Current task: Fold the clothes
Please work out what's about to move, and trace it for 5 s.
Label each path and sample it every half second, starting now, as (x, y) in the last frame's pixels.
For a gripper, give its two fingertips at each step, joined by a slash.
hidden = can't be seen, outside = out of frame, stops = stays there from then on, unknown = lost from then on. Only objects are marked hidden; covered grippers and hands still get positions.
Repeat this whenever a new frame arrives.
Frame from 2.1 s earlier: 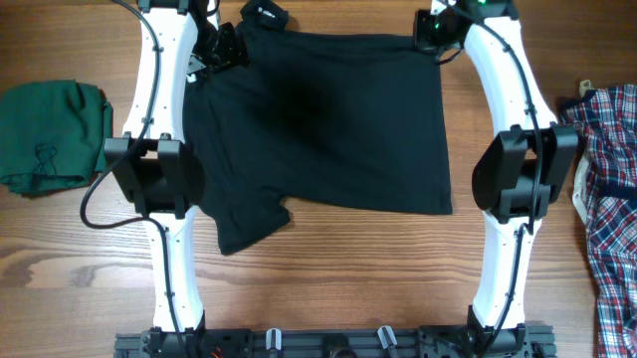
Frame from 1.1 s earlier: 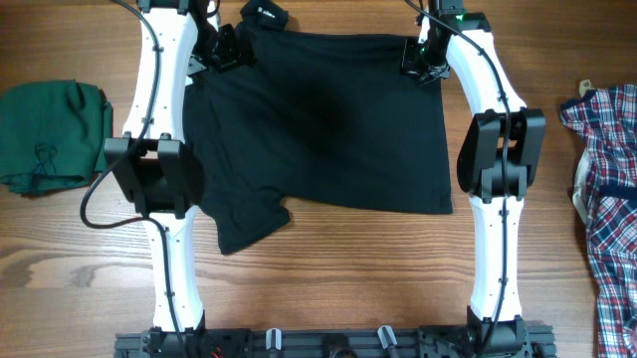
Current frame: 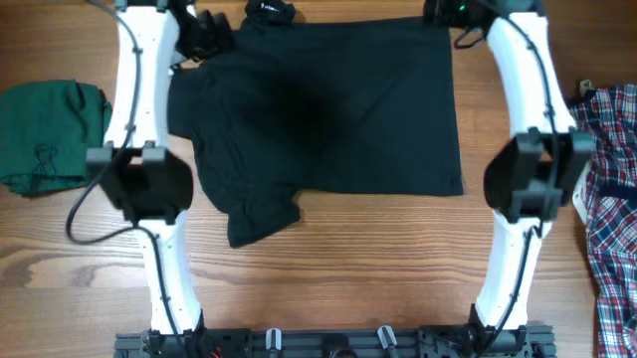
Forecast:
robot's left gripper: (186, 67)/(231, 50) (166, 78)/(228, 55) (211, 226)/(254, 199) (224, 222)/(265, 197) (224, 222)/(265, 196) (224, 225)/(263, 203) (220, 248)/(258, 227) (246, 233)/(246, 233) (240, 188)/(240, 188) (230, 161)/(237, 157) (272, 203)/(287, 207)
robot's right gripper: (425, 10)/(470, 14) (457, 73)/(511, 87) (448, 165)/(497, 179) (440, 173)/(477, 185) (436, 180)/(459, 193) (440, 186)/(444, 189) (440, 182)/(445, 186) (439, 182)/(446, 186) (439, 180)/(446, 184) (439, 174)/(446, 178) (439, 173)/(446, 176)

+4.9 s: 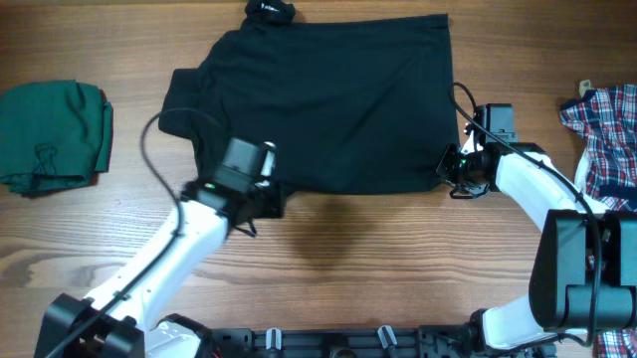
robot's left gripper: (267, 198)/(276, 198) (266, 200)/(272, 203) (266, 202)/(267, 202) (264, 151)/(268, 154) (243, 119)/(279, 143) (251, 172)/(272, 189) (255, 175)/(265, 182) (252, 155)/(257, 159) (249, 129)/(249, 129) (254, 191)/(254, 191) (254, 157)/(255, 157)

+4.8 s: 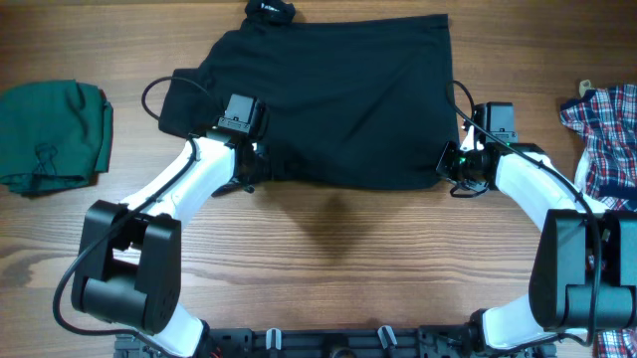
black t-shirt: (317, 106) (317, 106) (317, 105) (317, 105) (317, 105) (317, 105) (318, 105) (318, 105) (318, 105) (318, 105) (318, 124)
robot's left gripper: (253, 173)/(253, 173) (233, 120)/(240, 119) (235, 172)/(235, 172) (244, 157)/(244, 157) (209, 181)/(239, 170) (223, 211)/(237, 188) (216, 194)/(229, 168) (216, 187)/(230, 156) (222, 178)/(222, 178) (217, 175)/(217, 175) (212, 206)/(212, 206)
robot's right gripper: (439, 167)/(447, 171) (438, 167)/(447, 171) (438, 166)/(447, 170) (438, 166)/(447, 170) (438, 166)/(447, 170) (438, 166)/(447, 170) (437, 165)/(448, 170) (437, 165)/(448, 170) (446, 178)/(446, 178) (457, 174)/(457, 174) (465, 188)/(465, 188)

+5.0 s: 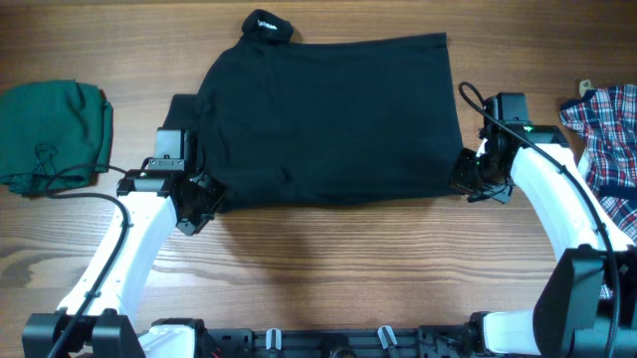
robot's left gripper: (212, 206)/(212, 206) (209, 204)/(209, 204) (196, 174)/(197, 174) (198, 155)/(199, 154) (186, 144)/(207, 127) (251, 143)/(256, 142) (254, 146)/(255, 146) (260, 134)/(260, 134) (259, 156)/(259, 156) (258, 148)/(260, 148) (233, 150)/(234, 150)
robot's right gripper: (465, 188)/(465, 188) (466, 181)/(466, 181) (465, 150)/(465, 151) (460, 137)/(460, 138) (444, 113)/(476, 126) (429, 137)/(429, 137) (390, 157)/(390, 157) (382, 122)/(383, 122) (341, 151)/(342, 151) (349, 146)/(349, 146) (360, 128)/(363, 127)

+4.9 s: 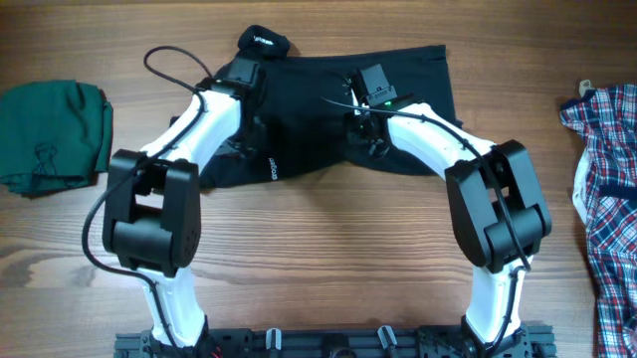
robot's left gripper: (244, 152)/(247, 151) (209, 144)/(210, 145) (212, 132)/(214, 132) (230, 145)/(234, 145) (223, 143)/(227, 143) (211, 82)/(256, 74) (211, 82)/(256, 74) (211, 82)/(256, 74) (212, 29)/(256, 18) outside (228, 33)/(260, 25)
robot's right gripper: (360, 129)/(360, 128) (382, 138)/(396, 136) (400, 140)/(417, 139) (427, 135)/(447, 133) (478, 112)/(509, 117) (478, 74)/(528, 82) stops

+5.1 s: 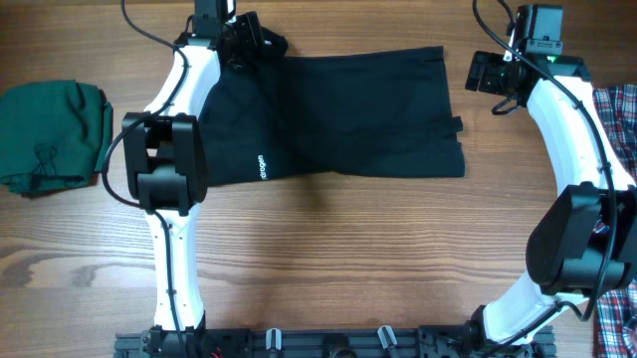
robot's left gripper: (229, 33)/(260, 27) (246, 41)/(247, 41) (246, 31)/(252, 30) (260, 82)/(260, 82) (255, 58)/(288, 58) (258, 58)/(287, 58) (252, 54)/(276, 54) (267, 67)/(267, 67) (300, 74)/(301, 74) (293, 70)/(324, 77) (301, 70)/(336, 77)

